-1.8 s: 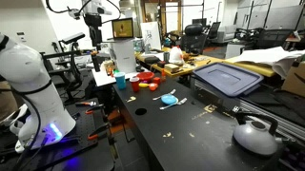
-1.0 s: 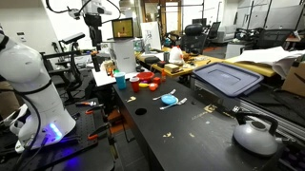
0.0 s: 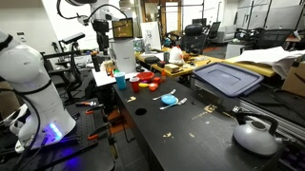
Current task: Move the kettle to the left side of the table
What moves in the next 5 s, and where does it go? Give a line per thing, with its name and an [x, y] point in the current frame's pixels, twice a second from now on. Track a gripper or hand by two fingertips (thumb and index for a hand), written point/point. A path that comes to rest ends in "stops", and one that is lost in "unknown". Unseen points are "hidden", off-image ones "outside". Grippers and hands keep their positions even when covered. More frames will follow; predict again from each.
gripper: [106, 55]/[101, 51] [117, 59]/[113, 56] [129, 61]/[125, 57] [144, 64]/[140, 59] [157, 69]/[154, 63] [161, 70]/[158, 64] [161, 72]/[161, 66] [167, 81]/[168, 74] [181, 85]/[181, 77] [194, 87]/[194, 79] [198, 91]/[198, 83]

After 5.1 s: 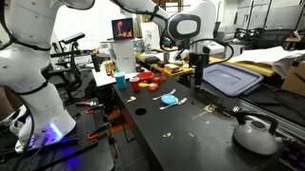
grey kettle with black handle: [257, 135] [257, 135] [257, 135] [257, 135] [257, 135] [257, 135] [253, 133] [242, 128] [225, 126] [209, 124] [202, 118]
gripper: [198, 91]/[198, 83] [198, 91]/[198, 83] [201, 98]/[203, 90] [216, 105]/[220, 97] [232, 113]/[236, 103] [240, 119]/[242, 111] [244, 116]/[244, 114] [231, 108]/[232, 106] [219, 107]/[219, 105] [204, 107]/[204, 106] [199, 103]/[199, 101]

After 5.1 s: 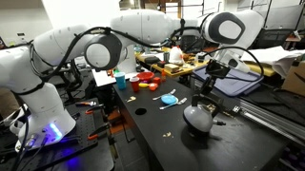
grey kettle with black handle: [201, 116] [198, 104] [194, 90] [188, 82] [182, 75] [178, 75] [174, 76] [171, 76] [176, 79] stops
human hand: outside outside outside outside [9, 29]/[13, 31] [12, 34]/[16, 36] [14, 39]/[19, 40] [17, 43]/[22, 44] [19, 36]/[23, 39] [17, 28]/[22, 31] [15, 23]/[21, 26]
gripper: [199, 100]/[199, 99] [196, 91]/[195, 90] [192, 79]/[191, 78] [188, 70]/[187, 69] [180, 67]/[179, 66] [172, 65]/[170, 64] [168, 63]/[166, 63] [170, 71]/[168, 70] [175, 73]/[173, 73] [179, 72]/[170, 71] [182, 62]/[170, 62]

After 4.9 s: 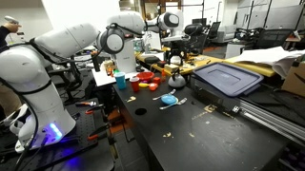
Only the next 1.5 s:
gripper: [181, 65]/[170, 65] [185, 52]/[173, 54] [190, 42]/[179, 44] [195, 36]/[185, 40]

